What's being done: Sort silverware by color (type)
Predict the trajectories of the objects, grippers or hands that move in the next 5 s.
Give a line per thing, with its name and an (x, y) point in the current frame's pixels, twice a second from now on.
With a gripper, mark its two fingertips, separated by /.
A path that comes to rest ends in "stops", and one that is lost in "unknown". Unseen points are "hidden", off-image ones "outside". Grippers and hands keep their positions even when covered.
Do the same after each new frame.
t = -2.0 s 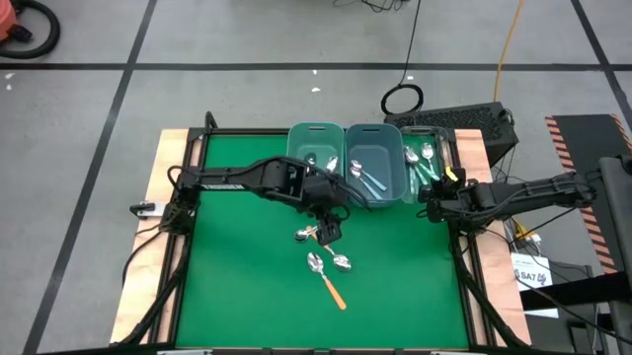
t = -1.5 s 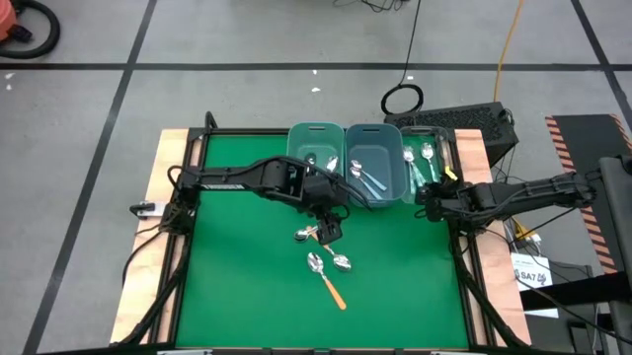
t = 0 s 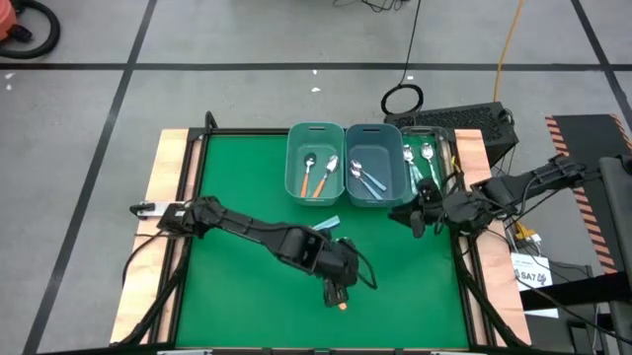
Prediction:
orange-handled spoon: (327, 280) (327, 280) (327, 280) (327, 280) (324, 282) (322, 284) (323, 289) (328, 282) (333, 275) (337, 265) (341, 244)
robot's left gripper: (339, 264)/(344, 281) (329, 281)/(344, 288) (323, 297)/(338, 294) (325, 285)/(340, 281) (322, 288)/(332, 286) (322, 289)/(326, 289) (321, 296)/(324, 296) (326, 290)/(330, 290) (331, 281)/(335, 281) (340, 271)/(344, 271) (348, 260)/(352, 261)
robot's right gripper: (388, 214)/(391, 209) (396, 239)/(396, 232) (410, 247)/(408, 240) (412, 249)/(409, 241) stops

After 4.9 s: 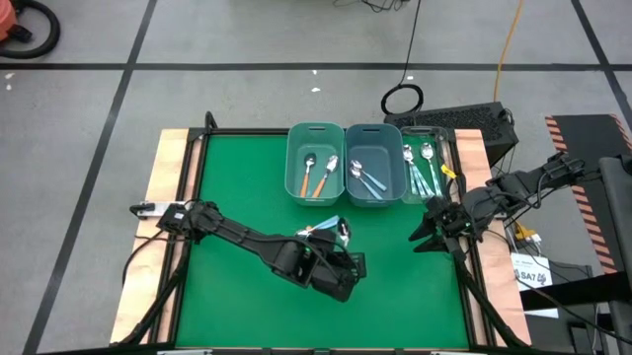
orange-handled spoon: (342, 253) (340, 207) (335, 162) (323, 130) (323, 129) (325, 149) (319, 166) (320, 168) (316, 169) (314, 173) (315, 175)
robot's left gripper: (346, 261)/(350, 261) (351, 237)/(355, 238) (333, 163)/(337, 164) (317, 130)/(320, 132) (316, 128)/(318, 130) (322, 154)/(325, 156) (312, 172)/(315, 175) (321, 167)/(323, 168) (311, 172)/(314, 174) (311, 170)/(315, 172) (311, 169)/(320, 176)
robot's right gripper: (414, 251)/(410, 242) (412, 248)/(409, 239) (403, 228)/(403, 219) (399, 209)/(402, 204) (398, 203)/(401, 200) (397, 202)/(400, 199) (397, 203)/(400, 199) (397, 205)/(400, 201) (397, 203)/(400, 199) (397, 193)/(401, 189) (395, 199)/(399, 194)

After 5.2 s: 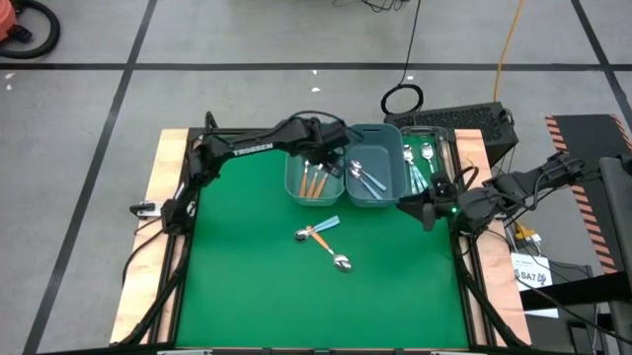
orange-handled spoon: (330, 249) (330, 249) (330, 249) (330, 249) (330, 249) (330, 249) (330, 249) (330, 252) (330, 263) (330, 274) hidden
small light-blue spoon: (317, 229) (317, 229) (317, 229) (317, 229) (317, 229) (317, 229) (317, 229) hidden hidden (303, 262) (300, 257)
robot's left gripper: (319, 157)/(329, 163) (318, 168)/(327, 178) (310, 215)/(320, 225) (321, 255)/(331, 264) (327, 250)/(336, 259) (334, 256)/(332, 269) (330, 244)/(326, 256) (331, 241)/(326, 252) (329, 256)/(328, 260) (331, 274)/(330, 276) (324, 274)/(323, 276)
robot's right gripper: (397, 205)/(400, 200) (402, 223)/(403, 217) (403, 225)/(403, 216) (406, 235)/(405, 226) (405, 234)/(405, 226) (395, 227)/(397, 222) (382, 229)/(385, 225) (386, 236)/(387, 231) (401, 230)/(401, 224) (404, 234)/(403, 226) (401, 225)/(401, 218)

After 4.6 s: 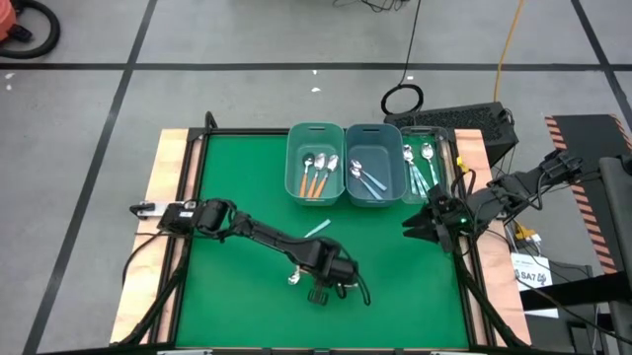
orange-handled spoon: (330, 276) hidden (330, 277) (336, 277) (341, 269) (343, 256) (350, 240) (363, 221) (401, 187) (402, 177) (404, 177)
robot's left gripper: (330, 276)/(329, 279) (324, 275)/(322, 277) (328, 276)/(327, 279) (339, 279)/(338, 282) (356, 273)/(356, 275) (350, 256)/(350, 259) (366, 247)/(367, 250) (388, 222)/(390, 224) (404, 191)/(406, 193) (402, 176)/(405, 178) (405, 179)/(408, 181)
robot's right gripper: (404, 234)/(403, 226) (400, 222)/(401, 216) (396, 220)/(397, 215) (405, 223)/(405, 216) (418, 209)/(417, 201) (418, 181)/(421, 174) (417, 187)/(420, 181) (425, 189)/(430, 184) (412, 200)/(414, 194) (394, 215)/(396, 205) (388, 210)/(391, 202)

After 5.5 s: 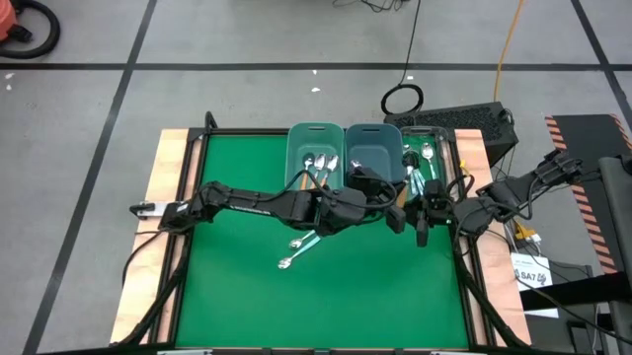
orange-handled spoon: (407, 177) (416, 172) (420, 169) (419, 164) (416, 164) (412, 168) (410, 170) (413, 168) (414, 162) (412, 153) (396, 115)
robot's left gripper: (404, 182)/(406, 183) (400, 187)/(409, 194) (400, 176)/(414, 185) (397, 166)/(409, 178) (393, 160)/(410, 183) (401, 167)/(415, 186) (403, 173)/(413, 185) (408, 176)/(411, 179) (413, 178)/(414, 180) (412, 169)/(413, 170) (397, 125)/(398, 126)
robot's right gripper: (390, 208)/(390, 207) (401, 207)/(401, 206) (402, 204)/(402, 203) (399, 197)/(400, 196) (396, 196)/(397, 195) (394, 198)/(395, 196) (394, 199)/(394, 198) (393, 195)/(394, 194) (393, 196)/(395, 193) (396, 198)/(400, 191) (397, 211)/(400, 203)

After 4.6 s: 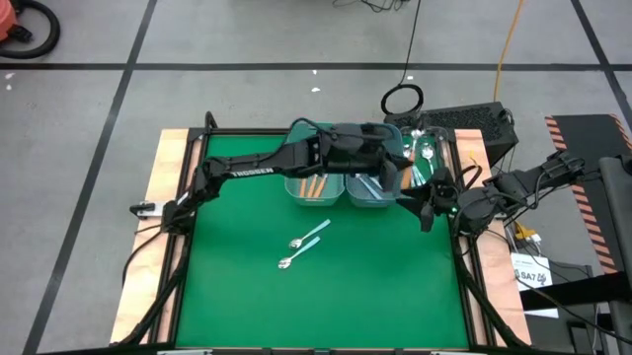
orange-handled spoon: (412, 151) (392, 106) (367, 124) (343, 129) (337, 139) (332, 150) (325, 163) (319, 172) (316, 172) (310, 176) (306, 178)
robot's left gripper: (411, 162)/(412, 164) (392, 120)/(393, 121) (364, 134)/(365, 135) (339, 139)/(341, 140) (333, 149)/(334, 150) (325, 159)/(326, 159) (319, 169)/(320, 169) (315, 173)/(316, 174) (304, 170)/(311, 172) (323, 148)/(331, 151) (277, 158)/(284, 163)
robot's right gripper: (397, 200)/(401, 192) (397, 214)/(400, 206) (403, 205)/(404, 197) (406, 195)/(408, 186) (406, 188)/(409, 180) (402, 190)/(406, 182) (403, 185)/(407, 179) (395, 182)/(400, 177) (384, 188)/(389, 182) (382, 191)/(387, 185) (391, 206)/(392, 198)

